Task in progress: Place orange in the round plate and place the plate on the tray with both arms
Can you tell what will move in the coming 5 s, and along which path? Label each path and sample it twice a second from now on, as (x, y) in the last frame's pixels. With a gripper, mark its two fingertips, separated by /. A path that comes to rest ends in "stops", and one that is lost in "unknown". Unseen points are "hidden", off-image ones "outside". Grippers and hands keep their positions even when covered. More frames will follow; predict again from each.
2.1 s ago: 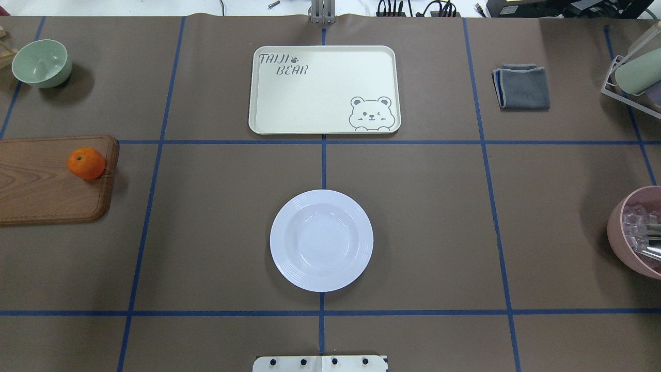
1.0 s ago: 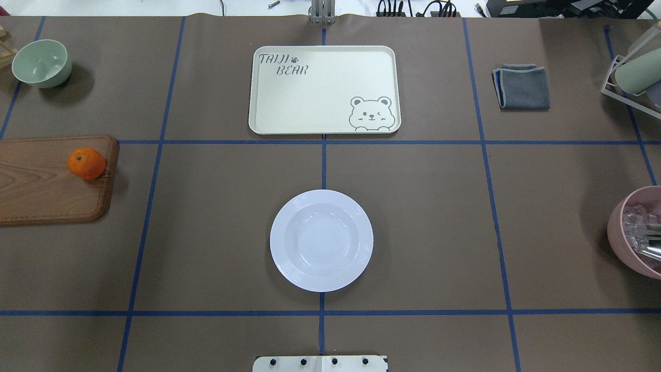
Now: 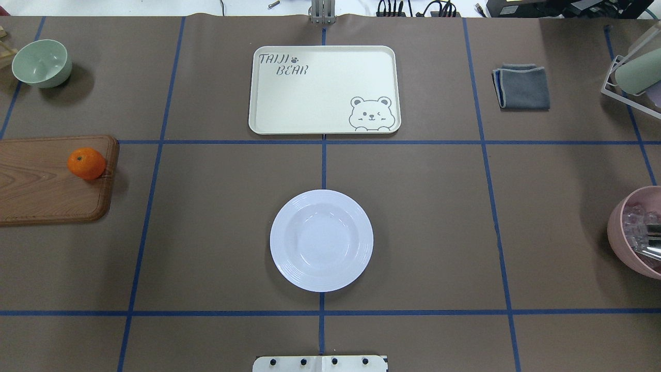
orange: (87, 163) (87, 163) (87, 163) (87, 163) (87, 163) (87, 163) (88, 164) (121, 153) (160, 141) hidden hidden
robot's left gripper: outside outside outside/(9, 109) (37, 131)/(74, 137) (62, 144)/(96, 151) (77, 151)/(110, 159) (87, 154)/(111, 161) (113, 141)/(138, 145) (192, 141)/(222, 140) (269, 199)/(300, 196) (307, 226)/(337, 223)
robot's right gripper: outside outside (660, 88)/outside (577, 107)/(617, 115) (548, 121)/(588, 130) (545, 124)/(585, 132) (542, 125)/(582, 134) (538, 125)/(578, 133) (513, 123)/(549, 138) (487, 122)/(515, 148) (460, 134)/(482, 163)

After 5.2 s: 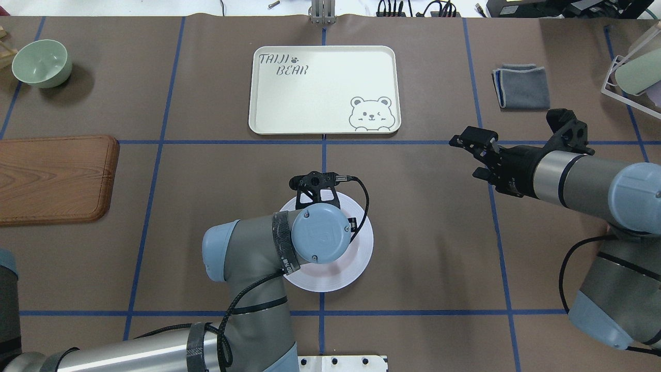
orange: hidden hidden (319, 238) (319, 238) (319, 238) (319, 238) (318, 236) (316, 232) (313, 227) (309, 216) (304, 182)
white round plate: (321, 240) (321, 240) (321, 240) (321, 240) (321, 240) (321, 240) (320, 238) (318, 234) (315, 230) (314, 223) (311, 195)
robot's left gripper: (308, 230)/(338, 226) (307, 229)/(348, 226) (240, 167)/(285, 169) (105, 104)/(151, 109) outside outside outside outside outside outside outside
robot's right gripper: (452, 141)/(474, 170) (432, 168)/(456, 194) (417, 193)/(439, 217) (404, 210)/(424, 237) (399, 215)/(419, 243) (375, 228)/(391, 256) (350, 247)/(365, 271) (342, 252)/(355, 271) (345, 250)/(348, 255) (343, 234)/(344, 235) (337, 210)/(338, 211)

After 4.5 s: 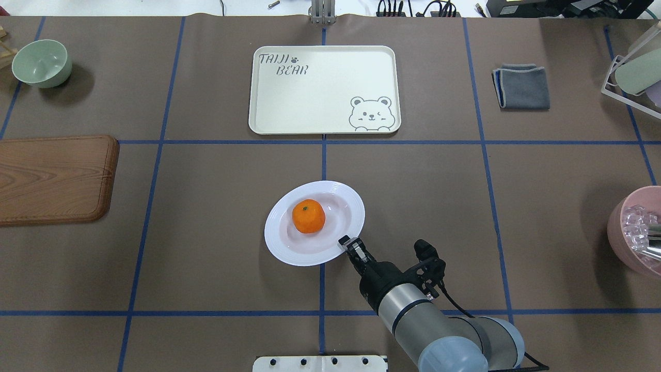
orange: (309, 216) (304, 180) (315, 109) (323, 62) (325, 56) (323, 62) (321, 70) stops
white round plate: (314, 223) (311, 193) (320, 121) (327, 72) (326, 63) (322, 71) (320, 81) stops
robot's right gripper: (343, 233)/(344, 235) (337, 209)/(338, 211) (342, 142)/(342, 144) (346, 81)/(346, 83) (339, 67)/(339, 69) (327, 95)/(328, 98) (321, 106)/(336, 130) (349, 98)/(382, 122) (462, 83)/(506, 91) (618, 103)/outside outside

